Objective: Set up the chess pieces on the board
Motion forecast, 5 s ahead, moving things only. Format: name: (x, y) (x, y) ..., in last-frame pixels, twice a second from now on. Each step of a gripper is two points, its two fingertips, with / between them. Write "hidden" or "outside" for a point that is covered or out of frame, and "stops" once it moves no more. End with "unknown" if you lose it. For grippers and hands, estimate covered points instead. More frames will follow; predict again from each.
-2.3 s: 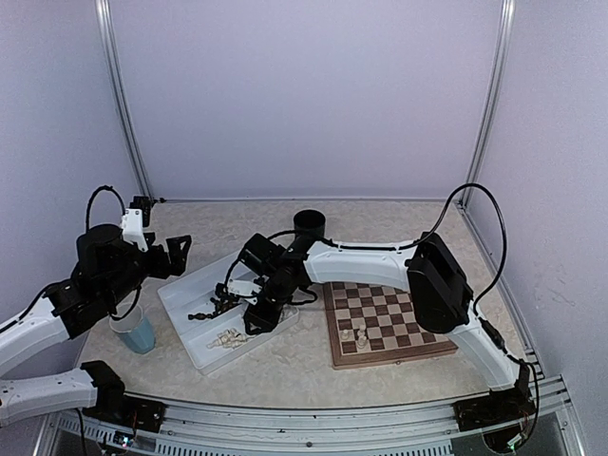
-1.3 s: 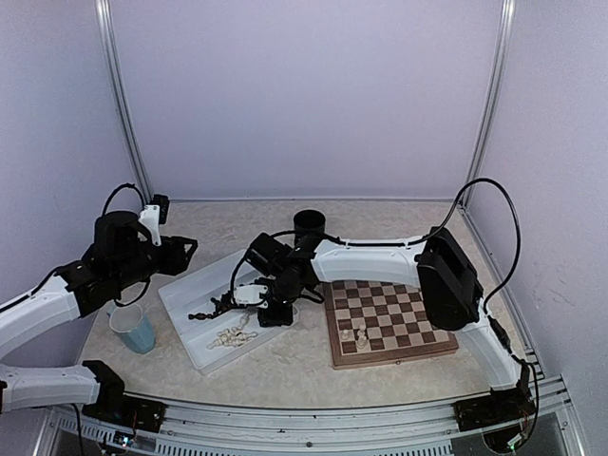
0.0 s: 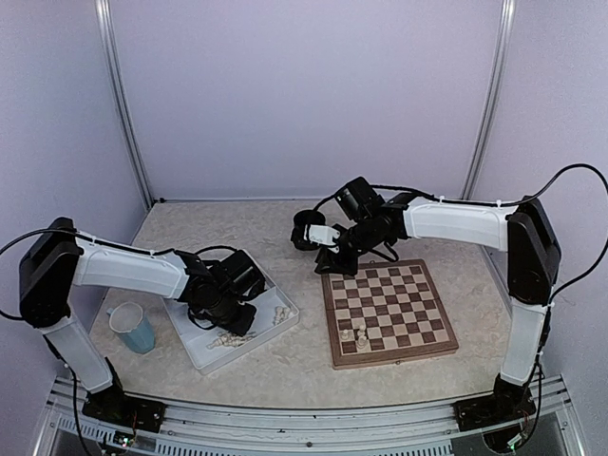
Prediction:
white chess piece: hidden hidden hidden hidden (258, 283) (268, 305) (275, 319) hidden hidden hidden hidden
robot's left gripper: (237, 323)/(249, 327) (243, 323)/(247, 325) (238, 291)/(242, 293) (252, 288)/(255, 291) (252, 290)/(255, 293) (251, 293)/(253, 296) (250, 293)/(253, 296) (263, 303)/(265, 306) (273, 318)/(274, 319) stops
robot's right gripper: (318, 272)/(319, 262) (317, 272)/(319, 263) (307, 248)/(309, 243) (262, 268)/(262, 266) (261, 274)/(262, 272) (263, 278)/(264, 277) (267, 278)/(269, 276) (298, 281)/(295, 271) (292, 309)/(284, 292) (282, 325)/(275, 309) (280, 320)/(277, 313)

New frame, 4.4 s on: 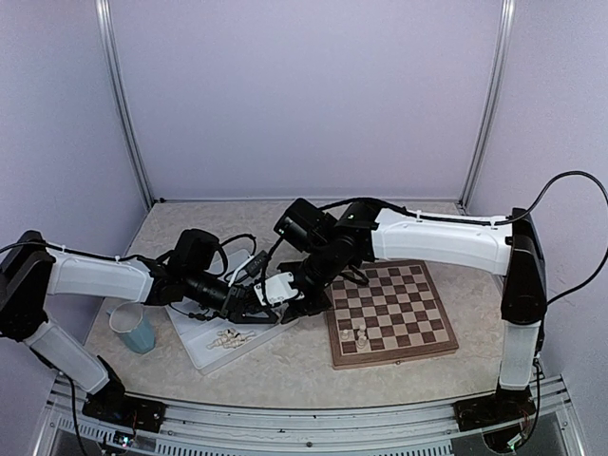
white pawn: (279, 314) (279, 314) (302, 290) (325, 262) (325, 259) (328, 260) (353, 255) (377, 300) (376, 324) hidden hidden
robot's left gripper: (275, 318)/(275, 319) (275, 319)/(276, 320) (267, 293)/(271, 296) (287, 251)/(298, 264) (311, 250)/(319, 260) (322, 258)/(324, 261) (347, 246)/(349, 248) (378, 299)/(379, 301) (379, 320)/(380, 323) (375, 326)/(377, 331) (375, 322)/(379, 332)
robot's right gripper: (283, 323)/(275, 307) (280, 321)/(277, 314) (307, 295)/(306, 290) (328, 270)/(326, 268) (328, 267)/(325, 266) (328, 269)/(326, 267) (377, 254)/(375, 243) (412, 255)/(419, 244) (412, 257)/(419, 246) (411, 259)/(418, 249) (411, 262)/(417, 251)

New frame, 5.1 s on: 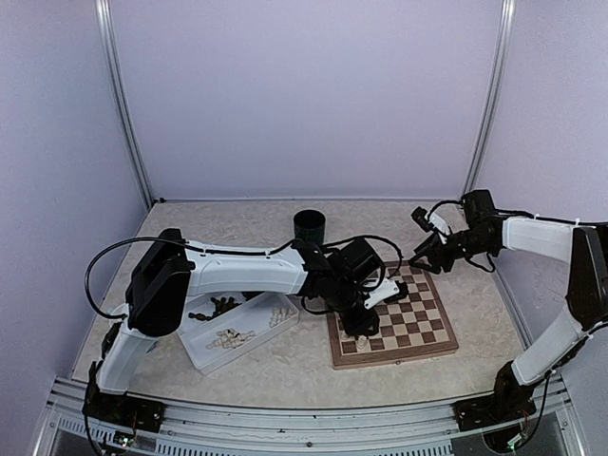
robot's left gripper: (372, 323)/(376, 334) (363, 317)/(368, 326) (362, 318)/(367, 328) (362, 319)/(367, 329) (363, 318)/(369, 329) (363, 320)/(368, 331) (364, 321)/(369, 330) (366, 322)/(368, 327) (360, 313)/(363, 318) (362, 316)/(368, 328) (365, 317)/(369, 326)

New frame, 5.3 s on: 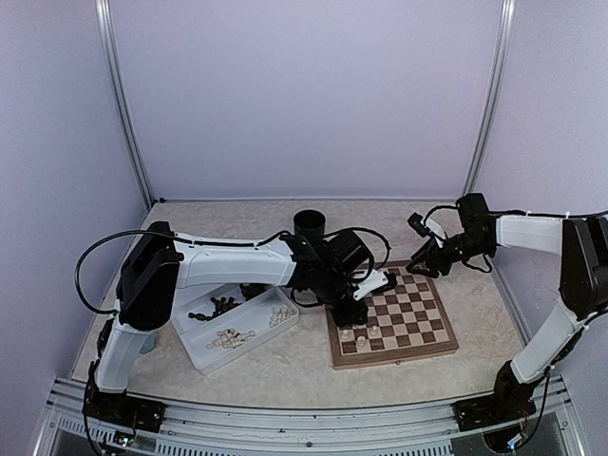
white chess piece: hidden (336, 342) (343, 341) (352, 339) (351, 341) stops
robot's left gripper: (362, 318)/(364, 322) (342, 328)/(344, 332) (343, 337)/(345, 341) (359, 332)/(361, 336) (352, 337)/(354, 341) (350, 338)/(352, 343) (348, 339)/(352, 349) (320, 304)/(328, 320) (279, 286)/(289, 296) (286, 297)/(295, 305) (289, 309)/(295, 314)
robot's right gripper: (408, 269)/(414, 259) (408, 268)/(413, 259) (408, 269)/(413, 260) (408, 270)/(413, 261) (408, 271)/(413, 262) (408, 271)/(413, 262) (407, 272)/(413, 263) (406, 274)/(411, 264) (383, 270)/(388, 258) (387, 282)/(391, 271) (387, 284)/(391, 272)

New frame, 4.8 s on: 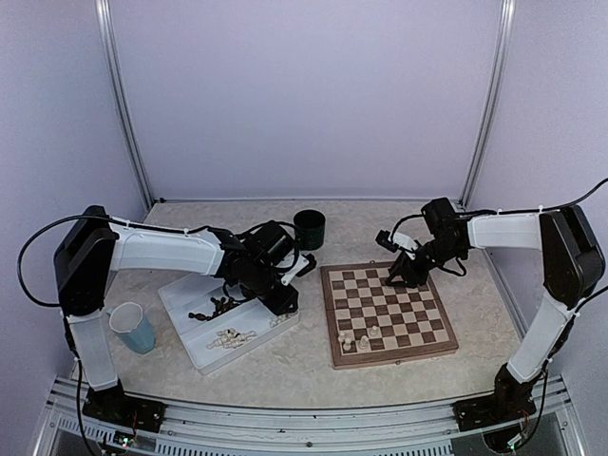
white chess piece: (286, 313) hidden hidden hidden hidden hidden hidden hidden hidden (376, 338) (376, 338)
robot's left gripper: (288, 304)/(295, 310) (287, 314)/(292, 318) (301, 288)/(305, 292) (370, 315)/(373, 321) (375, 335)/(377, 341) (375, 336)/(378, 344) (377, 337)/(378, 342) (378, 338)/(380, 343) (379, 336)/(381, 344) (369, 297)/(376, 317) (266, 287)/(277, 299)
robot's right gripper: (387, 283)/(391, 272) (387, 284)/(392, 272) (387, 283)/(392, 272) (396, 278)/(401, 267) (401, 270)/(407, 259) stops

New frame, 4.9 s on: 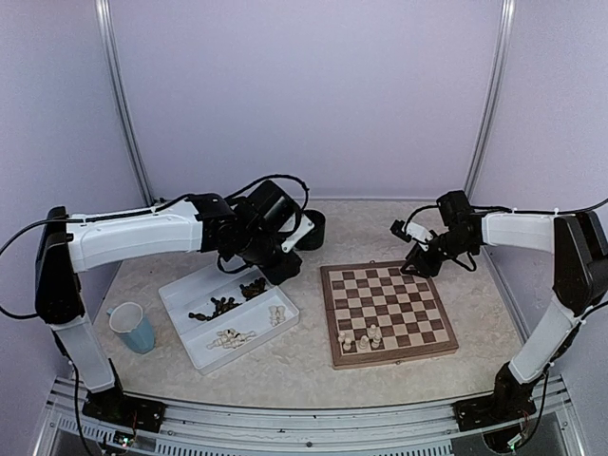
white chess piece: (275, 316) (275, 316) (272, 318) (263, 324) hidden (261, 324) (262, 323) (264, 321) (272, 295) hidden hidden
robot's left gripper: (287, 261)/(299, 273) (259, 296)/(272, 307) (270, 305)/(282, 311) (263, 313)/(278, 319) (253, 320)/(266, 325) (251, 302)/(260, 306) (250, 306)/(260, 310) (250, 322)/(259, 326) (253, 317)/(258, 320) (280, 298)/(284, 300) (288, 301)/(292, 302)
robot's right gripper: (402, 271)/(408, 260) (400, 273)/(406, 262) (400, 273)/(406, 262) (400, 275)/(406, 263) (396, 278)/(402, 266) (391, 276)/(396, 265) (360, 270)/(362, 256) (361, 275)/(364, 261) (349, 287)/(348, 271) (304, 301)/(298, 280) (301, 306)/(296, 289)

